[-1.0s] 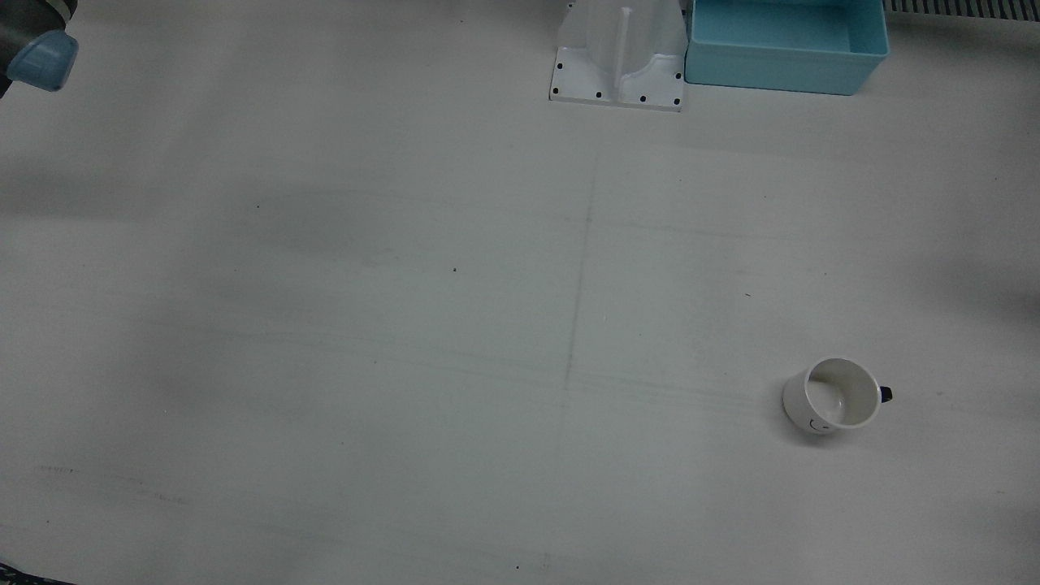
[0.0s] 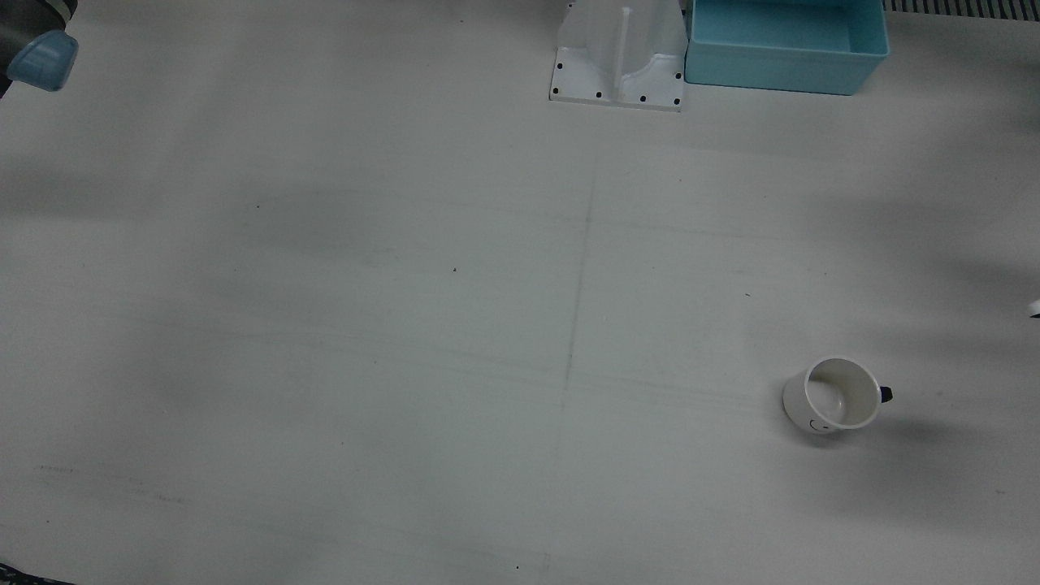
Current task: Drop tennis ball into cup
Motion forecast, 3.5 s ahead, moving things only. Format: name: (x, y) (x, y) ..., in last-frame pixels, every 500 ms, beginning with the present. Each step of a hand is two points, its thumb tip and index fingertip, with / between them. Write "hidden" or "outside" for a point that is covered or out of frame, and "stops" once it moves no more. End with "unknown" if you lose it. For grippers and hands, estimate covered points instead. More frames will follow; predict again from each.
yellow tennis ball: hidden (962, 336) (945, 345) (916, 359) (877, 379) (837, 398) (828, 403) (829, 403)
robot hand: (1030, 312)/(1038, 338) (890, 309)/(900, 325) (879, 315)/(873, 363) (877, 317)/(873, 402) (887, 314)/(900, 443) (896, 311)/(928, 484) outside outside

